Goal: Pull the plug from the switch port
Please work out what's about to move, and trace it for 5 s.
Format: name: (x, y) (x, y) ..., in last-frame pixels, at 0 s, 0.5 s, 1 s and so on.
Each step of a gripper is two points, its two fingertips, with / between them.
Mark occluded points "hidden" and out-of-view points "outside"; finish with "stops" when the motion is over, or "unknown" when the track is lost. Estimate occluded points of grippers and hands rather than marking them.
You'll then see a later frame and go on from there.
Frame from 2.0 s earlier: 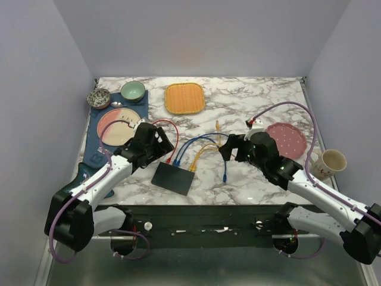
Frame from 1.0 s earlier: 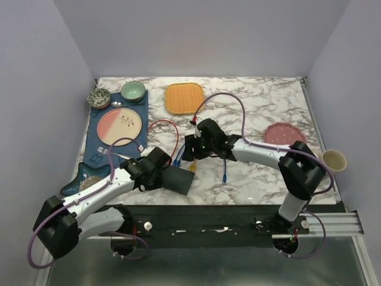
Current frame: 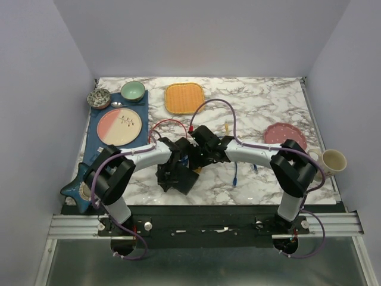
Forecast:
black network switch: (179, 177) (190, 167) (193, 163) (197, 160) (196, 160) (194, 162) (193, 164) (193, 164) (191, 156) (193, 137) (196, 132)
red ethernet cable: (170, 131) (195, 124) (204, 125) (213, 126) (214, 128) (217, 130) (219, 133) (218, 133) (223, 133) (234, 143) (236, 156)
blue ethernet cable: (214, 156) (232, 162) (237, 164) (242, 166) (242, 167) (243, 170) (243, 172) (243, 172) (241, 172) (226, 180) (205, 185)
blue ethernet cable: (220, 150) (239, 157) (244, 161) (248, 164) (249, 166) (249, 168) (250, 170) (250, 170) (249, 170) (244, 170) (225, 183)
yellow ethernet cable: (218, 148) (235, 153) (240, 157) (245, 160) (245, 162) (245, 166) (245, 169) (245, 169) (243, 169) (217, 186) (183, 183)
yellow ethernet cable: (220, 153) (237, 158) (240, 162) (244, 166) (245, 168) (246, 173) (246, 178) (246, 178) (244, 179) (223, 175) (201, 176)
robot's left gripper: (166, 190)/(166, 190) (176, 167)/(176, 167) (178, 149)/(178, 149) (193, 167)/(193, 167) (208, 165)/(208, 165) (183, 154)/(183, 154) (191, 163)/(191, 163) (192, 192)/(192, 192) (193, 178)/(193, 178) (184, 157)/(184, 157) (182, 136)/(182, 136)
robot's right gripper: (190, 169)/(198, 165) (199, 168)/(210, 164) (204, 127)/(213, 126) (204, 132)/(210, 131) (209, 142)/(215, 142) (211, 147)/(217, 148) (209, 147)/(217, 147) (208, 146)/(216, 146) (212, 148)/(220, 148) (208, 148)/(216, 149) (204, 154)/(211, 155)

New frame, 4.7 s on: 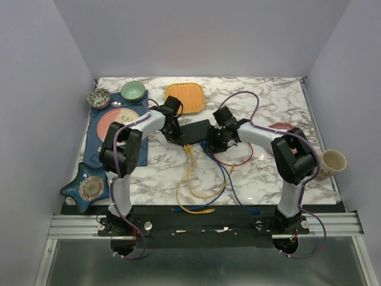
red ethernet cable: (236, 154) (235, 157) (235, 159) (235, 159) (231, 160) (228, 162) (230, 161) (232, 158) stops
blue ethernet cable: (210, 185) (203, 185) (197, 185) (197, 185) (192, 185) (188, 185) stops
blue ethernet cable: (227, 182) (223, 184) (220, 187) (220, 187) (214, 187) stops
yellow ethernet cable: (189, 185) (180, 182) (173, 181) (173, 181) (168, 180) (165, 180) (165, 180) stops
yellow ethernet cable: (204, 178) (199, 175) (195, 173) (195, 173) (190, 170) stops
robot's left gripper: (181, 144)/(181, 144) (177, 136)/(177, 136) (171, 134)/(180, 130) (177, 139)/(181, 137) (178, 131)/(182, 129) (175, 127)/(181, 124) (174, 139)/(179, 137) (175, 139)/(181, 136) (187, 116)/(196, 110) (192, 110)/(200, 105) (193, 127)/(193, 127)
robot's right gripper: (204, 151)/(211, 153) (207, 146)/(218, 148) (222, 135)/(227, 137) (219, 134)/(223, 137) (217, 136)/(221, 139) (219, 141)/(225, 144) (212, 149)/(217, 151) (214, 141)/(218, 144) (215, 143)/(226, 149) (212, 139)/(219, 143) (213, 142)/(217, 146)

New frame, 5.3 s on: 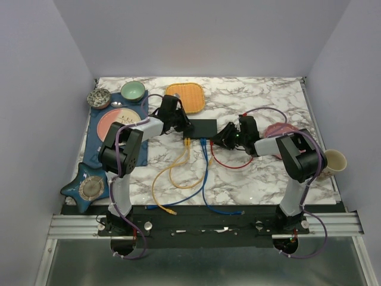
red ethernet cable: (233, 157) (233, 156) (233, 155) (233, 155) (233, 155) (235, 155) (235, 158) (247, 159) (261, 155) (260, 162) (260, 164)
robot's left gripper: (193, 126)/(193, 126) (194, 127)/(194, 127) (194, 127)/(194, 127) (201, 134)/(201, 134) (207, 139)/(207, 139) (209, 139)/(209, 139) (209, 138)/(209, 138) (204, 132)/(204, 132) (196, 128)/(197, 127) (188, 136)/(195, 131) (182, 142)/(187, 139)
robot's right gripper: (212, 139)/(215, 142) (211, 137)/(213, 140) (212, 139)/(212, 139) (212, 139)/(212, 139) (212, 140)/(212, 140) (213, 141)/(213, 141) (212, 146)/(212, 146) (228, 143)/(228, 143) (243, 142)/(245, 143) (234, 130)/(242, 134) (208, 125)/(209, 125)

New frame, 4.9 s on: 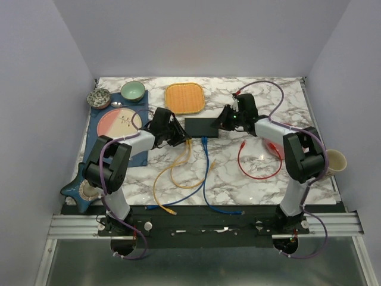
robot's left gripper: (185, 141)/(189, 137) (181, 140)/(185, 136) (185, 138)/(188, 135) (185, 141)/(187, 138) (187, 139)/(188, 136) (186, 139)/(187, 138) (186, 138)/(186, 138) (183, 139)/(184, 139) (184, 139)/(184, 139) stops
robot's right gripper: (211, 125)/(213, 126) (200, 127)/(201, 127) (198, 131)/(198, 131) (198, 130)/(199, 131) (198, 130)/(199, 131) (198, 131)/(199, 131) (198, 131)/(199, 131) (193, 137)/(194, 138) (193, 139)/(193, 139) (190, 140)/(191, 140) (191, 135)/(193, 135)

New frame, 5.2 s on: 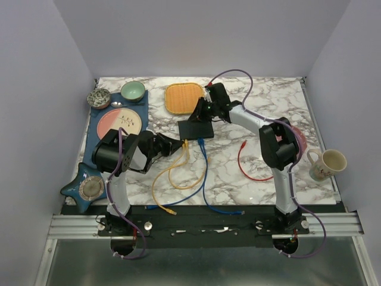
robot's right gripper: (189, 121)/(191, 121) (193, 122)/(195, 123) (194, 125)/(195, 126) (194, 126)/(196, 127) stops

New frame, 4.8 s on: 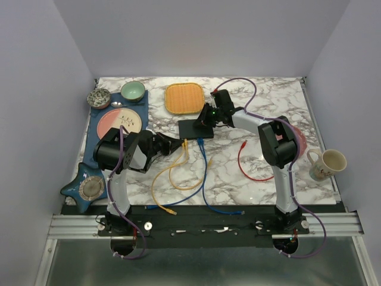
black network switch: (196, 129) (196, 129) (195, 129) (191, 129) (190, 128) (189, 127) (188, 127) (186, 131) (186, 133) (186, 133) (187, 130)
blue ethernet cable: (188, 185) (188, 185) (188, 185) (188, 185) (190, 184) (196, 183) (203, 182) (207, 181) (212, 178) stops
blue ethernet cable: (211, 187) (211, 187) (211, 187) (212, 186) (214, 185) (218, 181) (222, 178) (226, 174) stops
yellow ethernet cable: (167, 180) (167, 180) (167, 180) (167, 180) (171, 180) (178, 179) (186, 179) (193, 180) (199, 182) stops
yellow ethernet cable: (188, 170) (188, 170) (188, 170) (186, 170) (189, 171) (193, 172) (198, 173) (202, 174) (206, 176) stops
robot's left gripper: (182, 140)/(182, 140) (182, 140)/(182, 140) (182, 140)/(182, 140) (181, 143)/(181, 143) (184, 144)/(184, 144) (185, 145)/(185, 145) (189, 145)/(189, 145) (193, 151)/(193, 151) (196, 167)/(198, 165) (178, 148)/(183, 146) (168, 146)/(171, 144)
robot's right gripper: (194, 126)/(195, 127) (193, 137)/(195, 138) (189, 143)/(190, 143) (187, 142)/(188, 143) (188, 142)/(189, 143) (188, 142)/(190, 142) (190, 141)/(191, 141) (192, 144)/(193, 145) (193, 139)/(197, 141) (208, 133)/(212, 135) (212, 139)/(214, 140)

